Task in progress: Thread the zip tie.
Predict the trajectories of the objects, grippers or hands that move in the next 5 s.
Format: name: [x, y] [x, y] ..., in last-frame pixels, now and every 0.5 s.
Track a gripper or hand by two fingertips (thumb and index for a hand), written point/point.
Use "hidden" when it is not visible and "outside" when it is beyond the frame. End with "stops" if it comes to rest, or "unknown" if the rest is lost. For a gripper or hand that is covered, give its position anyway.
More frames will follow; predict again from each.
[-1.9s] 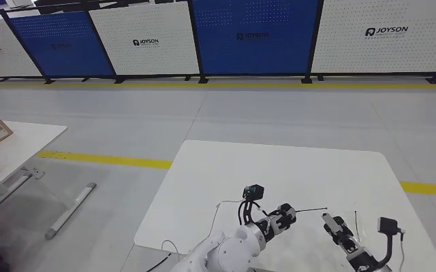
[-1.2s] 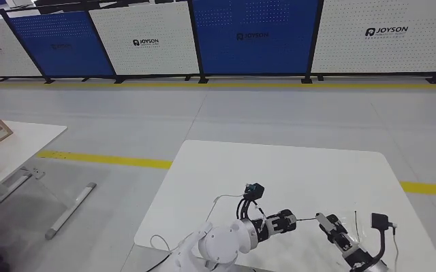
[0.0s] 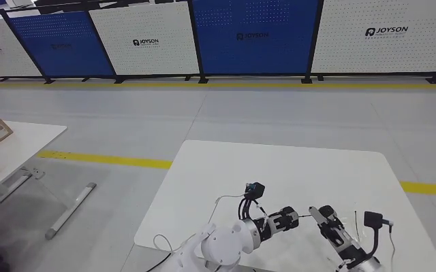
robot's right gripper: [310, 209]/[321, 209] [310, 208]/[311, 208] [309, 208]/[309, 208] [308, 212]/[320, 211] [311, 208]/[314, 208] [312, 208]/[312, 208] [311, 209]/[311, 209] [311, 209]/[311, 209] [310, 210]/[310, 210] [315, 210]/[315, 210] [318, 208]/[319, 208]

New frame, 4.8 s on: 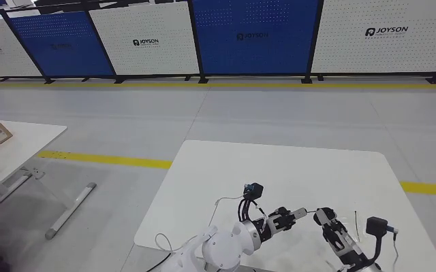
black zip tie: [306, 212] [307, 211] [307, 210] [308, 209] [308, 209] [308, 209] [309, 209] [308, 207] [306, 204] [304, 202] [303, 202]
cardboard box: [3, 133] [5, 129] [7, 125] [10, 120] [6, 124] [3, 127] stops
human hand: outside outside outside outside outside outside [1, 111]/[5, 109] [7, 115]/[14, 116] [10, 115]/[17, 116] stops
robot's left gripper: [289, 213]/[308, 209] [293, 214]/[310, 212] [285, 215]/[312, 210] [283, 209]/[313, 208] [291, 207]/[313, 207] [303, 205]/[303, 205] [305, 206]/[305, 206] [304, 206]/[304, 206] [302, 198]/[302, 198] [298, 197]/[298, 197] [302, 202]/[302, 202]
robot's right gripper: [317, 208]/[317, 208] [321, 206]/[321, 206] [321, 206]/[321, 206] [321, 206]/[321, 206] [321, 206]/[321, 206] [321, 206]/[321, 206] [319, 206]/[319, 206] [318, 206]/[319, 206] [318, 212]/[331, 211] [316, 213]/[333, 209] [311, 226]/[342, 219]

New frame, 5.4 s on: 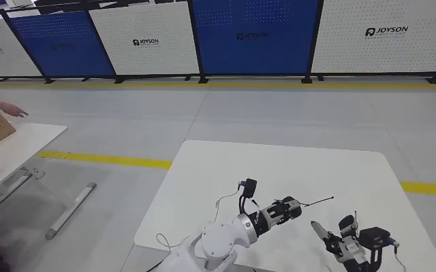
black zip tie: [305, 204] [306, 203] [307, 202] [309, 202] [313, 206] [316, 209] [316, 209] [315, 207] [314, 207] [313, 207] [316, 210]
human hand: [15, 116]/[24, 117] [18, 119]/[25, 119] [20, 121]/[26, 121] [16, 120]/[22, 120] [14, 119]/[20, 120] [15, 120]/[22, 121] [15, 120]/[23, 121] [16, 120]/[24, 121] [12, 121]/[18, 122] [1, 103]/[6, 103] outside
robot's left gripper: [300, 200]/[300, 200] [303, 199]/[303, 199] [302, 197]/[302, 197] [303, 197]/[303, 197] [309, 203]/[309, 203] [312, 207]/[312, 207] [311, 207]/[311, 207] [312, 205]/[312, 204] [311, 204]/[311, 204] [311, 205]/[311, 205] [313, 208]/[313, 208]
robot's right gripper: [311, 223]/[345, 217] [304, 221]/[342, 217] [307, 213]/[340, 212] [304, 211]/[330, 209] [305, 210]/[322, 207] [306, 209]/[320, 207] [313, 207]/[314, 207] [310, 209]/[310, 209] [311, 209]/[315, 208] [307, 211]/[319, 209] [310, 210]/[320, 208]

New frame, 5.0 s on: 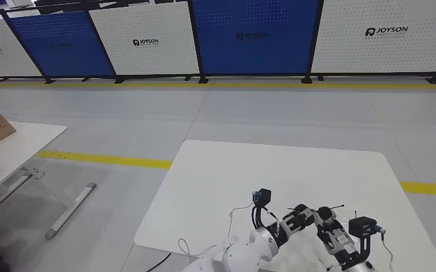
black zip tie: [316, 210] [313, 210] [314, 210] [314, 210] [313, 210] [310, 209] [307, 209] [292, 203] [277, 196] [263, 193] [263, 193]
robot's left gripper: [313, 208]/[313, 208] [313, 208]/[313, 208] [313, 207]/[314, 207] [314, 207]/[315, 207] [315, 205]/[315, 205] [312, 202]/[312, 202] [313, 204]/[314, 204] [313, 205]/[313, 205] [284, 190]/[284, 190] [267, 188]/[267, 188] [267, 188]/[267, 187]
robot's right gripper: [310, 210]/[320, 208] [315, 209]/[315, 209] [313, 210]/[313, 210] [312, 211]/[312, 211] [309, 212]/[309, 212] [309, 213]/[310, 213] [309, 213]/[309, 213] [309, 212]/[309, 212] [327, 215]/[355, 211] [379, 214]/[400, 219] [379, 214]/[399, 219]

